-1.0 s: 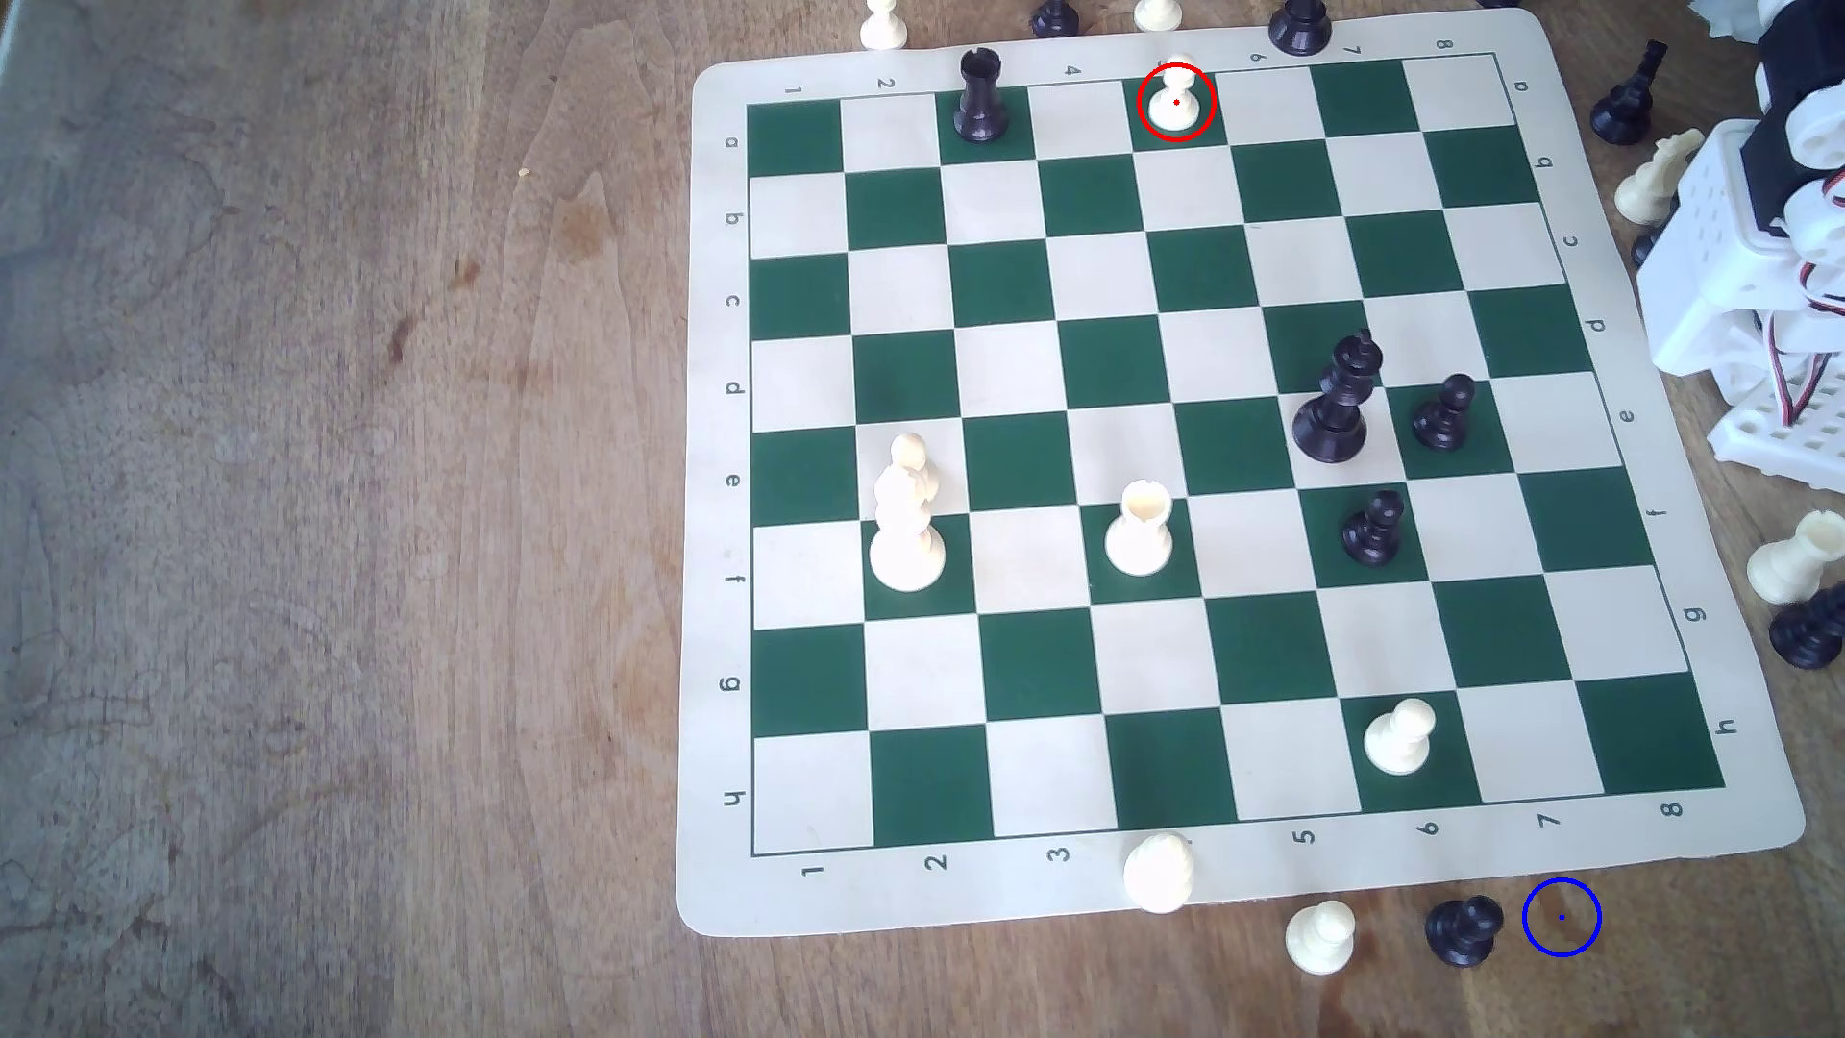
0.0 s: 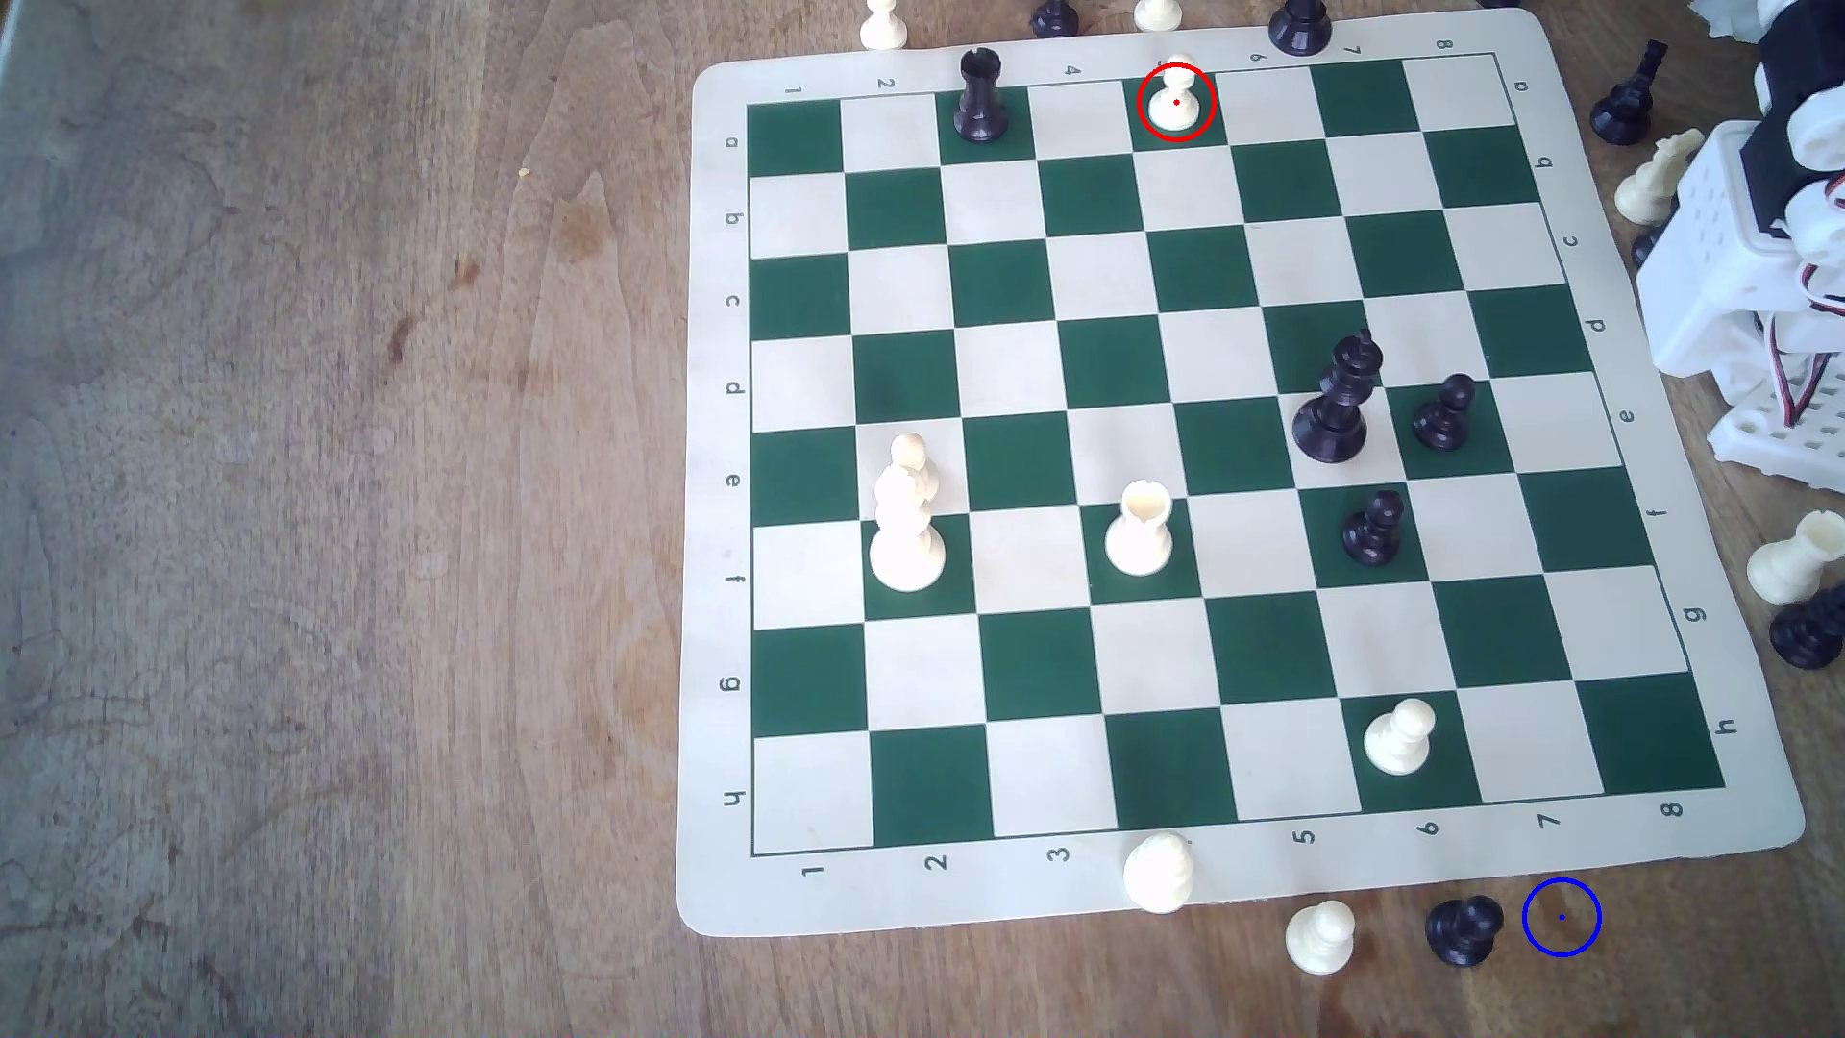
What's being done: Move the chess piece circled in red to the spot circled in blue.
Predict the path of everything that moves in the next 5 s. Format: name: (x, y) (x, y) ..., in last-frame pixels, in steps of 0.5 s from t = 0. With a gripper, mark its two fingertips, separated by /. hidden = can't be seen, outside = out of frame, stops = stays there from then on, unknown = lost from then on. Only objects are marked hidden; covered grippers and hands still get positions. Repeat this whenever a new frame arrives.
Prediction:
white gripper with orange tips: outside outside (1240, 3)/(1234, 17) outside outside outside (1173, 9)/(1168, 49) (1176, 37)/(1168, 95) (1176, 52)/(1168, 107) stops

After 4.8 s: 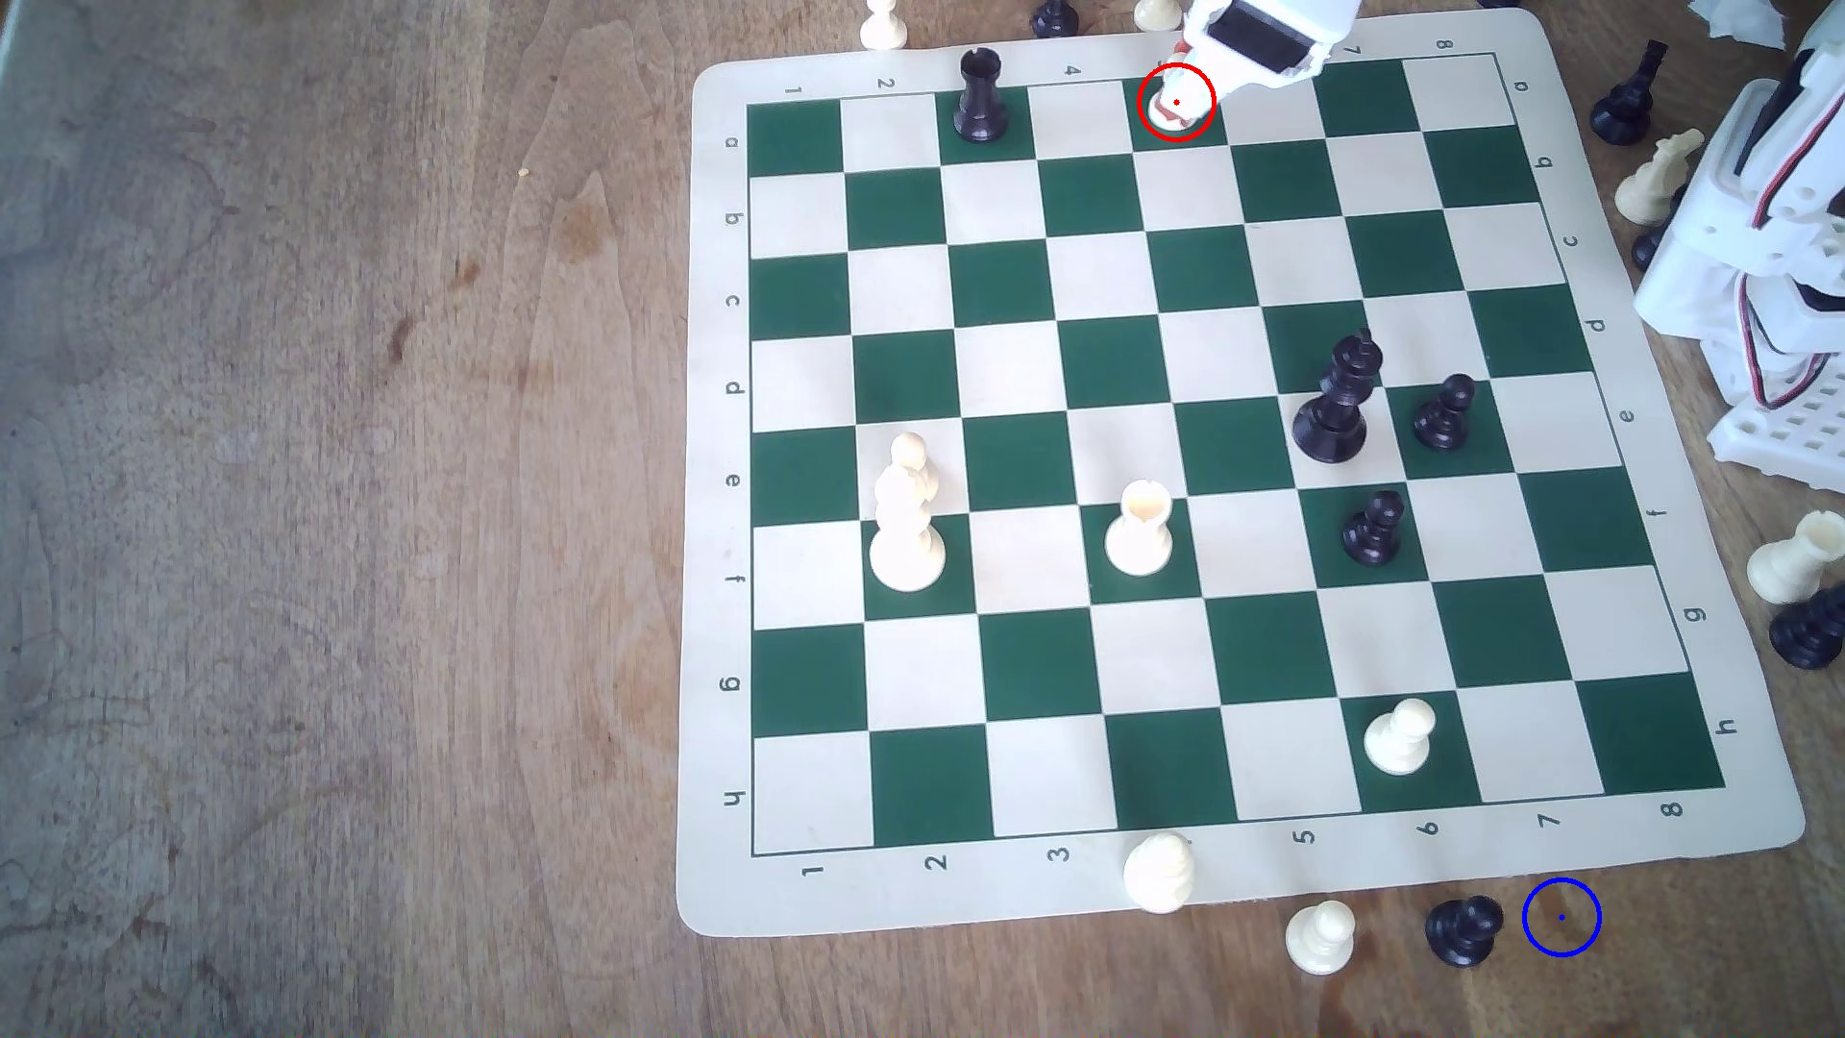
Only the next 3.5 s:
white pawn: (1176, 101) (1179, 92) (1174, 51) (1258, 101) (1496, 368) (1681, 734) (1662, 908) (1590, 924)
white gripper with orange tips: (1173, 61)/(1165, 115) (1170, 61)/(1168, 98) (1167, 25)/(1168, 57) (1257, 58)/(1269, 94) (1491, 304)/(1532, 344) (1658, 686)/(1725, 724) (1634, 877)/(1699, 915) (1563, 897)/(1622, 937)

